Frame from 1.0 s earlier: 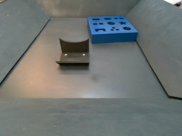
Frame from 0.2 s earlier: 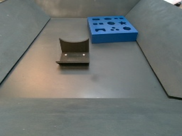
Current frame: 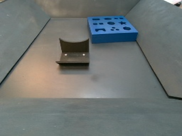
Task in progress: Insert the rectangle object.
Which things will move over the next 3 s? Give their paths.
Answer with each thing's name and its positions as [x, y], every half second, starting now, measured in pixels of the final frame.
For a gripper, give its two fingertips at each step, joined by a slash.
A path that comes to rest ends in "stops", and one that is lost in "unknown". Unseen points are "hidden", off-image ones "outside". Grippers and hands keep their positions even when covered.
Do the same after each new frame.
light blue rectangular block: hidden hidden [99, 0] [99, 3] [98, 7] [95, 11] [95, 15]
robot gripper: outside outside outside [100, 2]/[99, 1] [99, 6]/[98, 4] [95, 11]/[95, 9] [95, 15]/[94, 13]

